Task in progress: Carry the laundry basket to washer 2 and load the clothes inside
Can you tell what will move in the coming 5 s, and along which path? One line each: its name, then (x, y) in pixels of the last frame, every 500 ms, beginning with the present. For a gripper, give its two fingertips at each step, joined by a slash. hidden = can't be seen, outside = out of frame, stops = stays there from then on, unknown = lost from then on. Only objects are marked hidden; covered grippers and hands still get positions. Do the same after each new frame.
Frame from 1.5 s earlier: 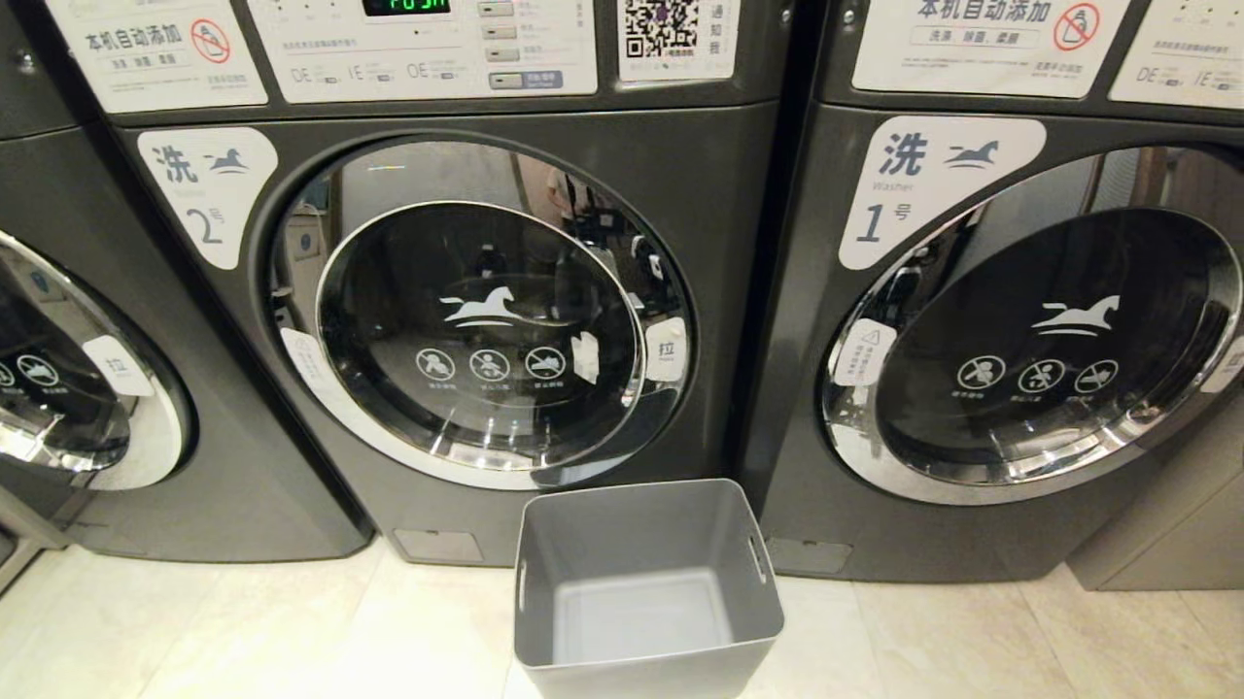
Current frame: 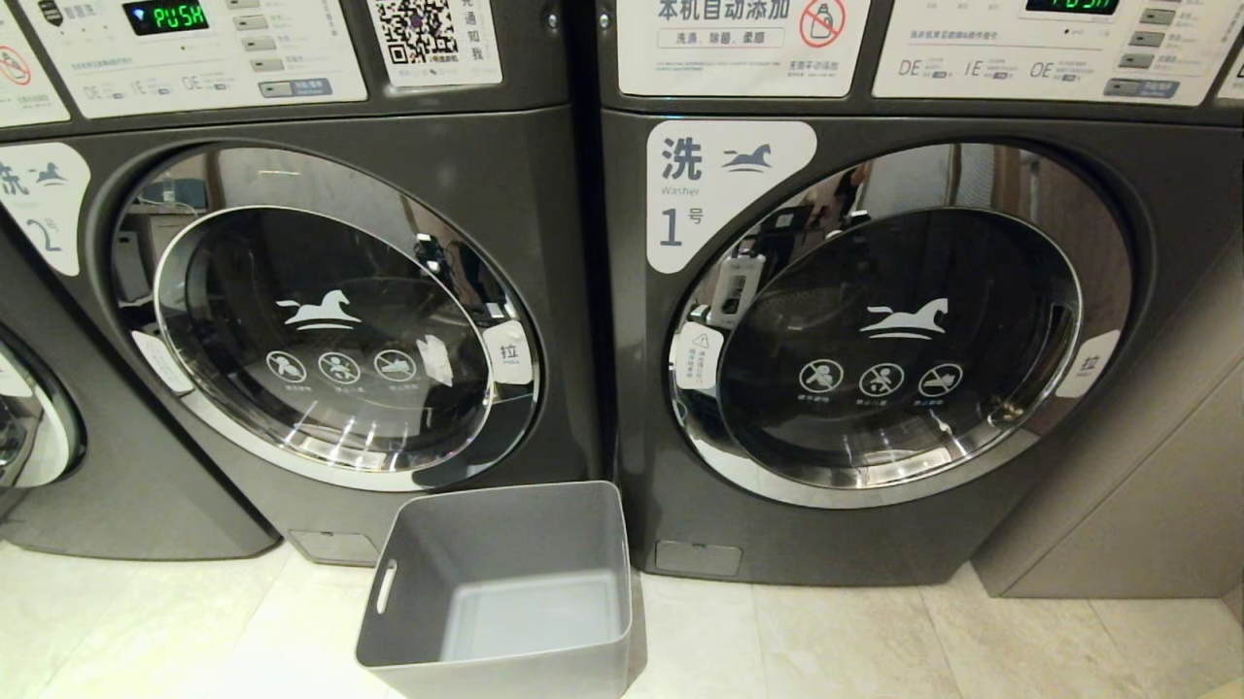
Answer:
robot's left gripper: outside outside outside outside (178, 28)/(182, 27) (222, 36)/(226, 35) (236, 30)/(240, 29) (250, 49)/(253, 49) (255, 63)/(259, 63) (255, 70)/(258, 69) (261, 82)/(264, 82)

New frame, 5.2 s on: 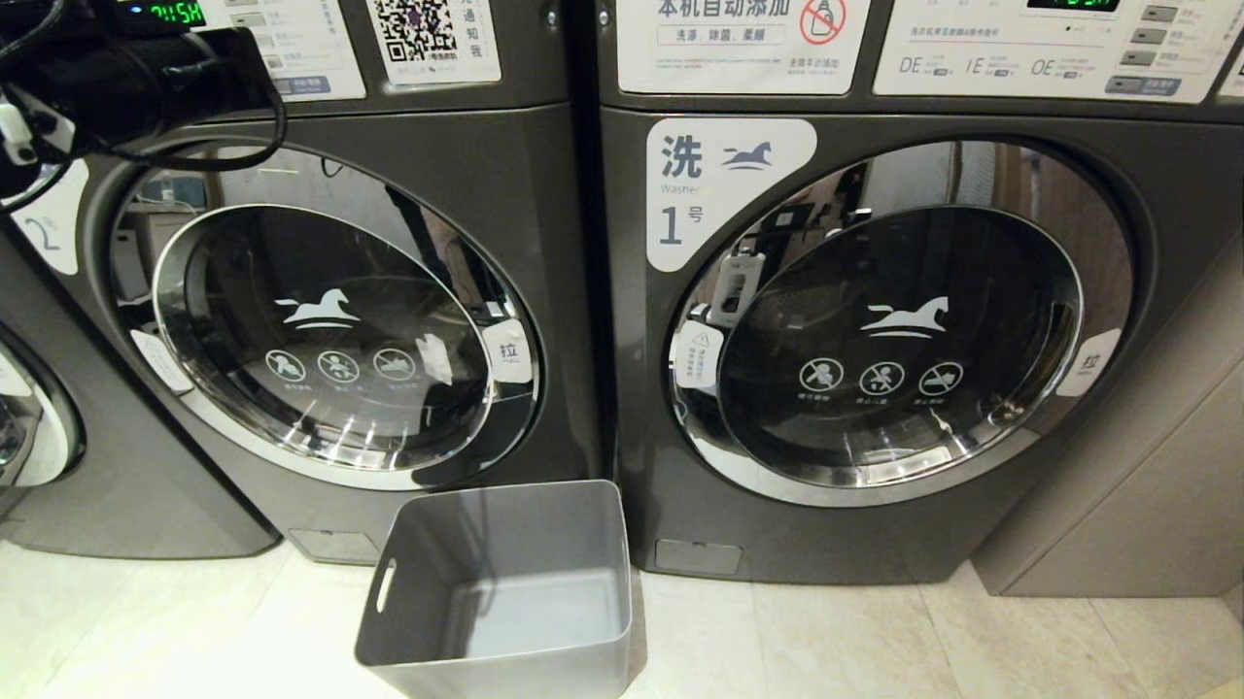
robot's left gripper: (258, 80)/(262, 79) (257, 73)/(260, 72) (249, 77)/(252, 77) (222, 71)/(226, 71) (240, 82)/(244, 82) (248, 87)/(252, 87) (237, 70)/(241, 70) (249, 85)/(252, 84) (264, 96)/(267, 96) (274, 98)/(278, 98) (285, 111)/(288, 111)

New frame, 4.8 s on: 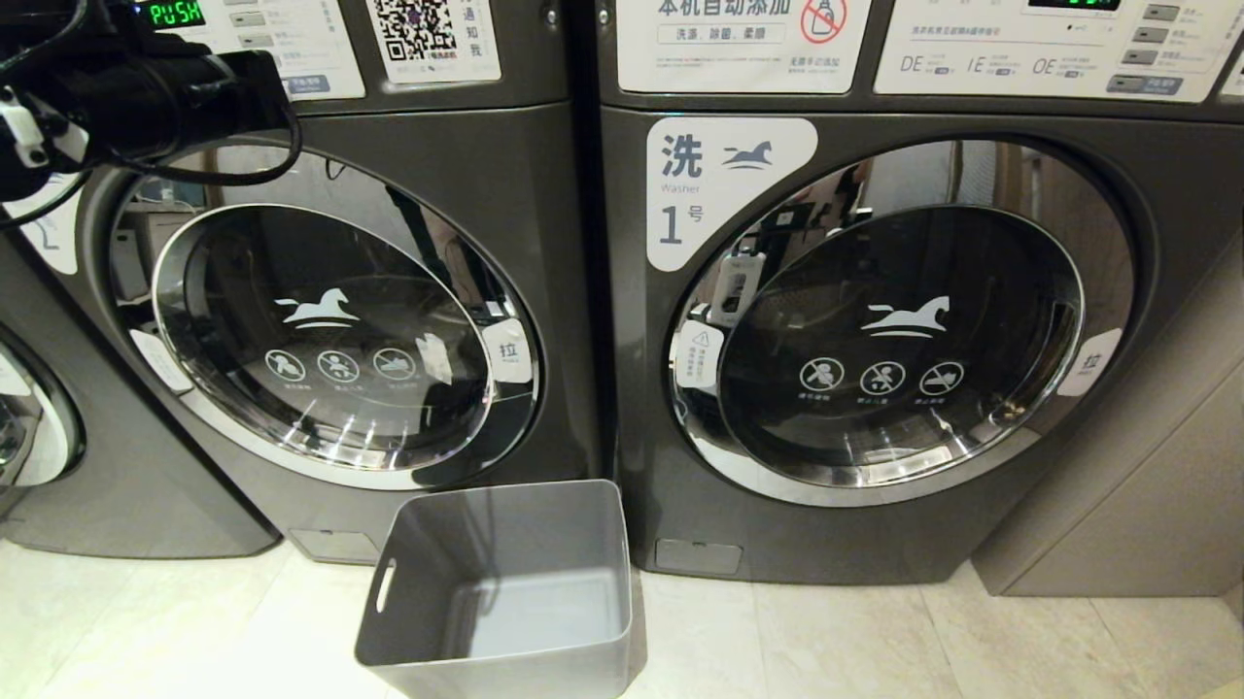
robot's left gripper: (281, 107)/(284, 107) (287, 112)/(291, 112) (291, 111)/(294, 111) (279, 109)/(282, 109) (261, 96)/(264, 96) (212, 173)/(216, 173) (140, 206)/(145, 206) (113, 191)/(118, 190) (105, 183)/(110, 183) (150, 66)/(154, 65) (210, 66)/(214, 65)

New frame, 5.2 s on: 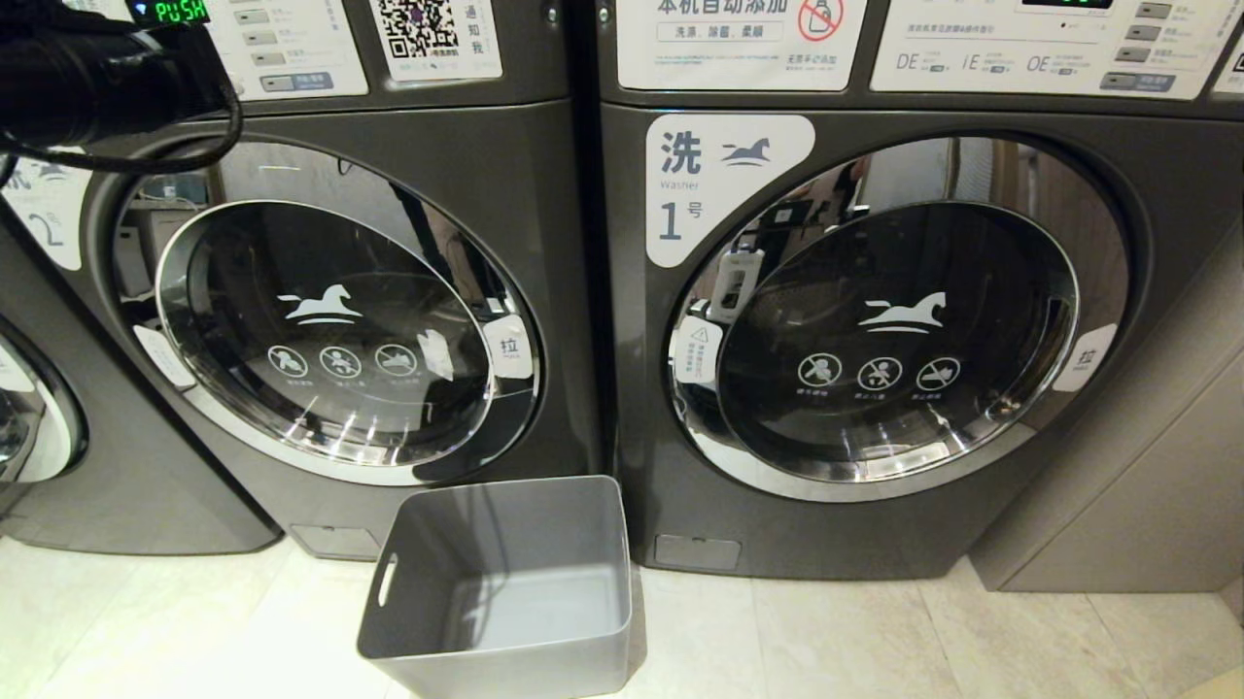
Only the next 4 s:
robot's left gripper: (229, 89)/(233, 89) (168, 206)/(173, 205) (70, 579)/(76, 579) outside outside outside stops

